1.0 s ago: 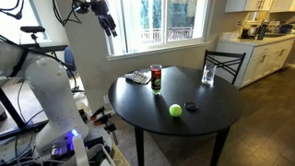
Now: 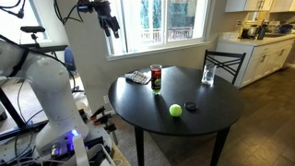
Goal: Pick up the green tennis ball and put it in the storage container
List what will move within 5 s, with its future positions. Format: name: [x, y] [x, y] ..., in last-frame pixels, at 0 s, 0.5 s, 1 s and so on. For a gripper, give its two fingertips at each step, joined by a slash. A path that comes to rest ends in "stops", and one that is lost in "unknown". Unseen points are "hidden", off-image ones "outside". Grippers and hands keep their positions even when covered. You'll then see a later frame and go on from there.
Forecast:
gripper: [118, 38]/[110, 37] [131, 45]/[122, 42] [145, 58]/[137, 55] [167, 64]/[158, 63] [172, 72]/[162, 72] [172, 72]/[162, 71] [176, 84]/[166, 81] [181, 100]/[170, 95] [183, 109]/[173, 103] [183, 111]/[174, 105] [180, 113]/[171, 107]

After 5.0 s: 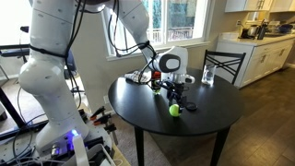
green tennis ball: [175, 110] [175, 110] [176, 109] [177, 99] [174, 82] [168, 68] [162, 61] [157, 61] [155, 64] [156, 65] [156, 71]
gripper: [180, 113]/[171, 107] [179, 114]/[171, 108] [178, 114]/[172, 110] [181, 103]/[174, 99] [177, 84]/[170, 81] [172, 71]/[165, 69] [165, 62]/[158, 61] [161, 64]/[154, 62] [160, 66]/[153, 64] [161, 66]/[152, 64] [162, 66]/[152, 64]

